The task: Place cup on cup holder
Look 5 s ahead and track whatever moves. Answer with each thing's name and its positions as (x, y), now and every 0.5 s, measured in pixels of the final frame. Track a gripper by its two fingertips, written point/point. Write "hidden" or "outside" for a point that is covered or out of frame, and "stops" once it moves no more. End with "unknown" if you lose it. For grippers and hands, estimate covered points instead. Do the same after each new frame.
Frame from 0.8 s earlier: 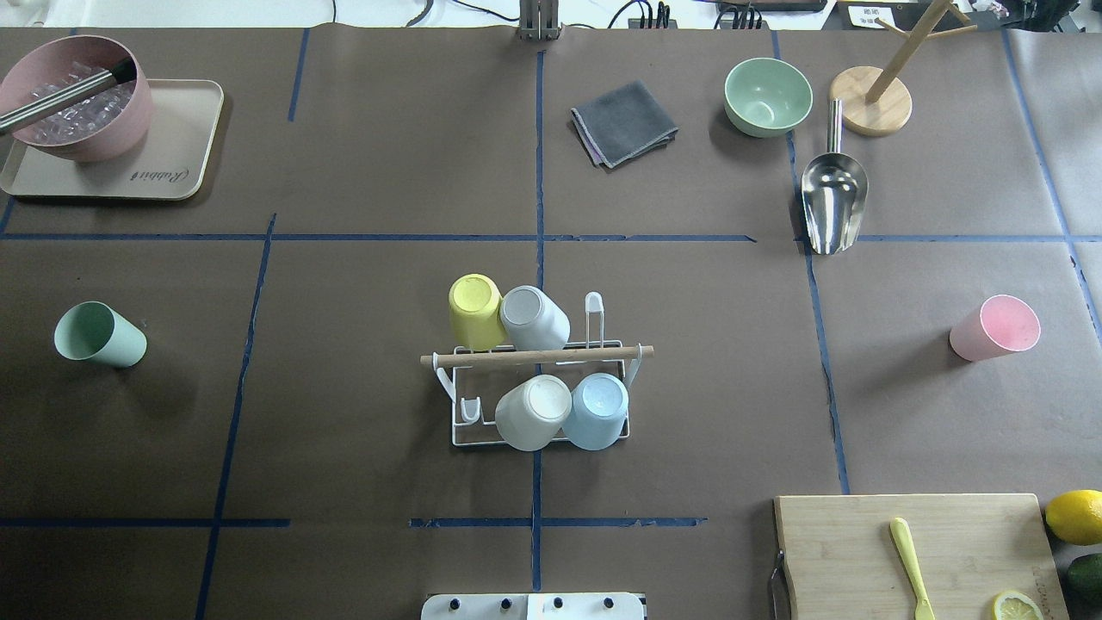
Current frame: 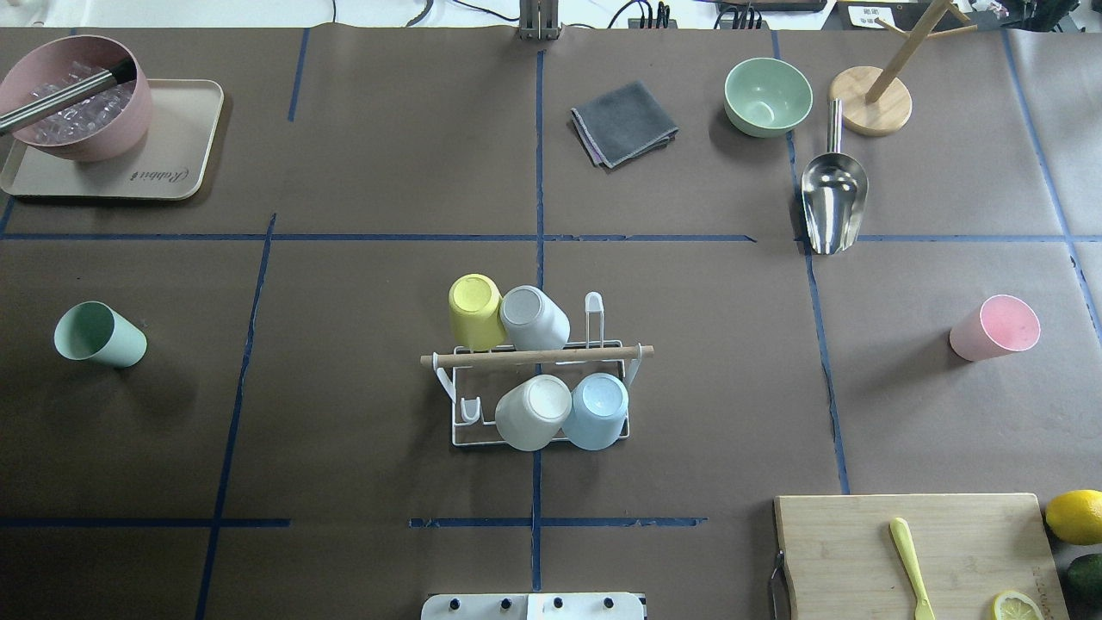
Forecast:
robot's left gripper: outside outside outside outside/(30, 225) (60, 244)/(119, 272) (92, 242)/(150, 267) (92, 253)/(150, 275) (92, 279)/(150, 299) (83, 295)/(142, 314) (80, 315)/(142, 331) (79, 333)/(143, 347)
robot's right gripper: outside outside outside outside outside (1052, 178)/outside (989, 219)/(1050, 220) (964, 263)/(1025, 264) (969, 282)/(1031, 282) (967, 299)/(1027, 298) (963, 314)/(1022, 312)

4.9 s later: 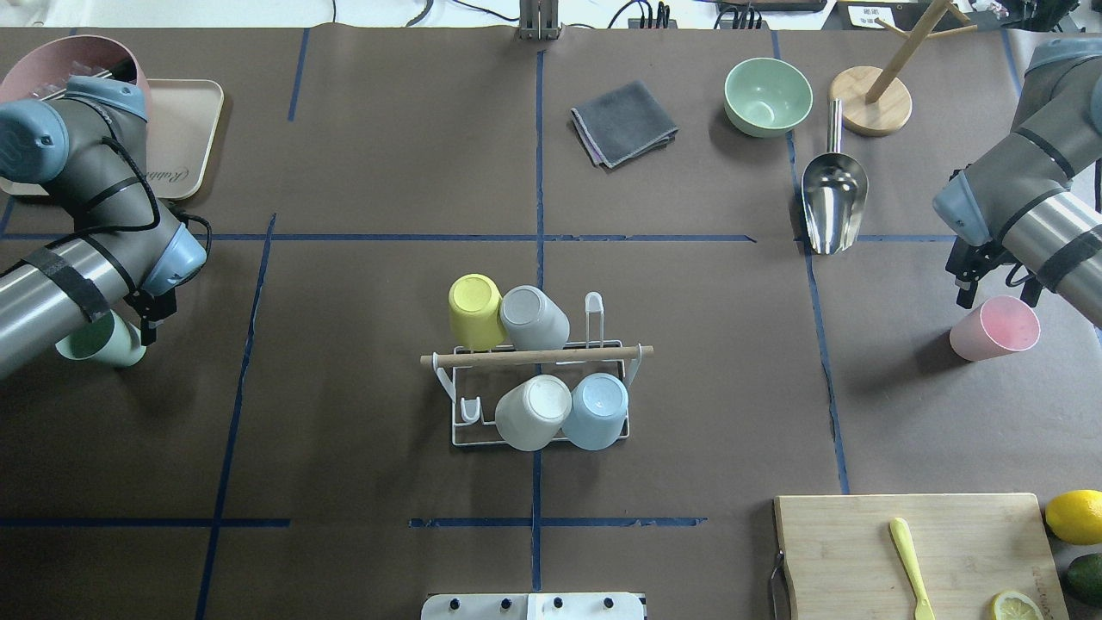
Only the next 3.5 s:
mint green cup: (100, 334) (100, 334) (98, 339) (93, 344) (125, 304) (162, 260) (201, 216) (277, 187)
pink cup: (995, 327) (995, 327) (995, 327) (1003, 334) (1016, 292) (1031, 245) (1039, 199) (982, 170)
robot's left gripper: (80, 332)/(144, 345) (74, 338)/(139, 351) (72, 344)/(137, 357) (77, 353)/(126, 363) (82, 308)/(131, 320) (128, 259)/(169, 278) (198, 211)/(230, 238) (286, 176)/(305, 212)
robot's right gripper: (964, 312)/(1023, 310) (960, 327)/(1019, 324) (958, 340)/(1016, 336) (960, 348)/(1017, 344) (969, 349)/(1011, 346) (987, 287)/(1030, 285) (987, 218)/(1025, 209) (940, 186)/(962, 165)

